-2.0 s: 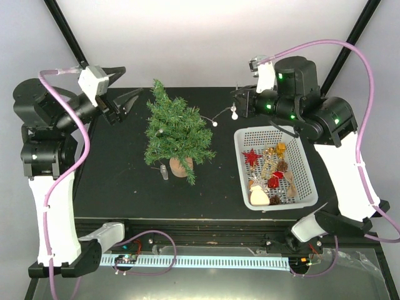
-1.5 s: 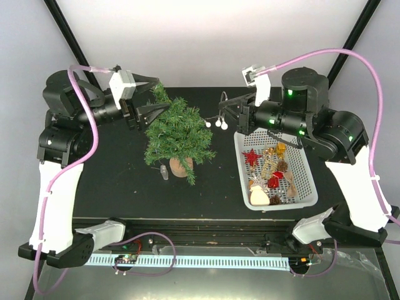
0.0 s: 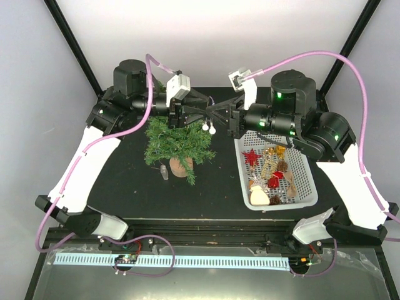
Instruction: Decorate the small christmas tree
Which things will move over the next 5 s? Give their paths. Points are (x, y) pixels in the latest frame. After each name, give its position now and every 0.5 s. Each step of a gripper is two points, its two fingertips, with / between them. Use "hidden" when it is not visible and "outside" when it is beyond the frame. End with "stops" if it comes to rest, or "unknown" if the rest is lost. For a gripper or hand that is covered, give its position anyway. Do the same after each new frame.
white bulb string lights: (204, 123) (204, 123) (204, 123) (201, 119) (190, 116) (178, 114) (163, 119) (156, 112) (151, 109) (147, 113) (145, 121)
robot's left gripper: (207, 100)/(209, 114) (208, 105)/(209, 118) (210, 115)/(210, 116) (198, 105)/(198, 105) (168, 100)/(168, 100) (144, 95)/(144, 95) (128, 87)/(128, 87) (110, 75)/(110, 75) (96, 66)/(96, 66) (89, 76)/(89, 76) (94, 76)/(94, 76)
robot's right gripper: (208, 110)/(208, 110) (207, 109)/(207, 109) (207, 110)/(207, 110) (206, 111)/(206, 111) (197, 114)/(197, 114) (188, 111)/(188, 111) (178, 116)/(188, 106) (190, 122)/(202, 111) (198, 122)/(211, 111) stops

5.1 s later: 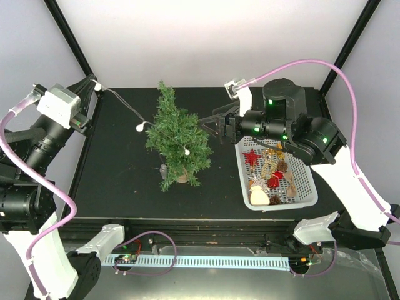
white bulb string lights: (144, 122) (146, 122) (151, 117) (148, 114) (142, 109) (139, 107) (138, 108) (136, 117) (136, 116) (143, 111) (156, 104)
robot's left gripper: (94, 75)/(94, 75) (101, 71)/(101, 71) (107, 57)/(107, 57) (96, 53)/(96, 53) (87, 50)/(87, 50) (78, 46)/(78, 46) (77, 44)/(77, 44) (81, 52)/(81, 52) (81, 56)/(81, 56) (92, 43)/(92, 43) (130, 29)/(130, 29)
robot's right gripper: (199, 122)/(213, 113) (200, 122)/(214, 113) (204, 116)/(219, 108) (205, 115)/(220, 107) (205, 115)/(221, 107) (204, 115)/(219, 107) stops

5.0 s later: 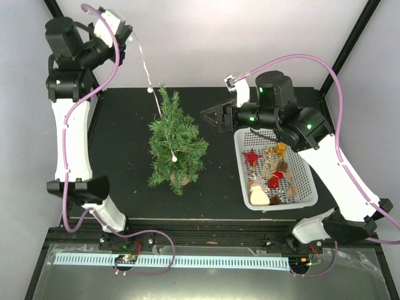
white bulb string lights: (156, 104) (166, 112) (170, 114) (171, 117) (173, 123) (173, 126) (172, 128) (171, 129) (170, 131) stops
robot's left gripper: (130, 29)/(130, 29) (163, 44)/(163, 44) (180, 49)/(180, 49) (189, 46)/(189, 46) (206, 58)/(206, 58) (202, 61)/(202, 61) (200, 89)/(200, 89) (177, 93)/(177, 93) (164, 105)/(164, 105) (159, 109)/(159, 109) (155, 104)/(157, 108)
robot's right gripper: (202, 114)/(217, 107) (204, 119)/(218, 112) (206, 122)/(221, 116) (208, 126)/(222, 119) (212, 127)/(226, 121) (216, 123)/(230, 118) (218, 121)/(232, 116) (218, 122)/(232, 117) (216, 122)/(230, 117) stops

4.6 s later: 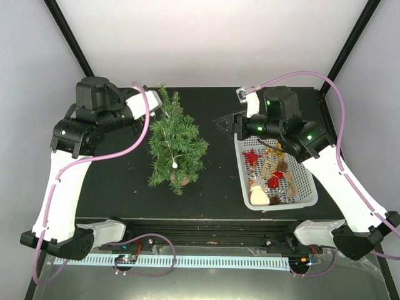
robot's left gripper: (158, 106)/(158, 106) (156, 108)/(159, 113) (144, 105)/(155, 121) (129, 101)/(149, 124) (119, 124)/(141, 144) (116, 129)/(135, 137) (113, 137)/(134, 143) (113, 137)/(133, 142) (112, 137)/(132, 143) (110, 138)/(131, 144) (108, 138)/(128, 143)
robot's right gripper: (214, 123)/(228, 118) (214, 122)/(228, 118) (216, 121)/(230, 117) (222, 129)/(239, 125) (234, 169)/(250, 167) (219, 178)/(232, 179) (204, 171)/(215, 174) (202, 174)/(211, 179) (186, 168)/(194, 174) (186, 170)/(191, 174) (186, 167)/(189, 170)

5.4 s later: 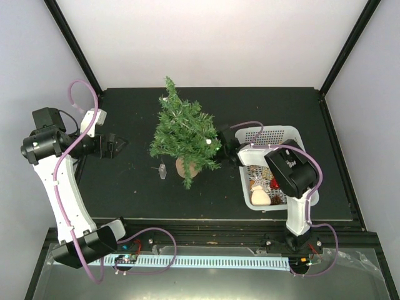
red star ornament: hidden (253, 157) (257, 155) (257, 155) (257, 155) (257, 155) (257, 155) (256, 154) (255, 153) (257, 153) (261, 151)
robot's right gripper: (195, 155)/(198, 158) (202, 150)/(205, 152) (216, 123)/(220, 127) (227, 113)/(233, 117) (253, 144)/(265, 149) (257, 161)/(269, 167) (255, 151)/(265, 155) (251, 152)/(266, 158) (251, 155)/(262, 158) (254, 154)/(262, 156) (257, 152)/(265, 154)

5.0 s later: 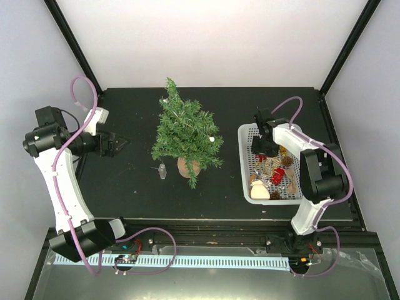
red star ornament: (261, 152) (263, 145) (269, 138) (273, 135) (272, 134) (273, 136) (275, 138) (274, 139) (273, 141) stops
robot's left gripper: (111, 135)/(129, 141) (115, 124)/(133, 134) (153, 112)/(166, 137) (211, 104)/(217, 134) (241, 109)/(246, 125) (257, 123)/(259, 134) (259, 127)/(263, 141) (260, 127)/(265, 141) (264, 134)/(267, 142) (267, 140)/(267, 140) (266, 138)/(266, 138)
robot's right gripper: (257, 153)/(265, 154) (260, 145)/(269, 147) (265, 139)/(275, 142) (268, 138)/(278, 141) (264, 137)/(274, 139) (267, 140)/(277, 142) (267, 141)/(277, 143) (267, 143)/(277, 145) (266, 144)/(276, 146) (266, 145)/(275, 148) (264, 144)/(282, 148)

